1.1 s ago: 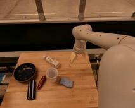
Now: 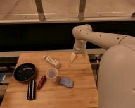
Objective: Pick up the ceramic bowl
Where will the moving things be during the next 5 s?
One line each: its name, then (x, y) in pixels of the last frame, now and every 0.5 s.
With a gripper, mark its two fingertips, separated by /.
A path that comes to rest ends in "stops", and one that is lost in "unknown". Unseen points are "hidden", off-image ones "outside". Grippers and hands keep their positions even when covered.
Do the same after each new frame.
robot's right gripper: (71, 63)/(81, 57) (71, 63)/(81, 57) (71, 61)/(82, 56) (66, 55)/(78, 52) (52, 53)/(64, 48) (49, 54)/(60, 47) (49, 54)/(60, 48) (35, 59)/(46, 51) (22, 64)/(32, 54) (22, 64)/(31, 54) (24, 70)/(33, 60)

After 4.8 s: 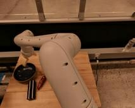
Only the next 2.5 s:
black ceramic bowl: (25, 73) (25, 73) (25, 73) (23, 75) (25, 76) (24, 71)
robot's right gripper: (24, 67)/(33, 57) (25, 73)/(34, 64) (28, 74)/(36, 67) (30, 72)/(32, 69) (30, 70)/(31, 70) (29, 64)/(30, 64)

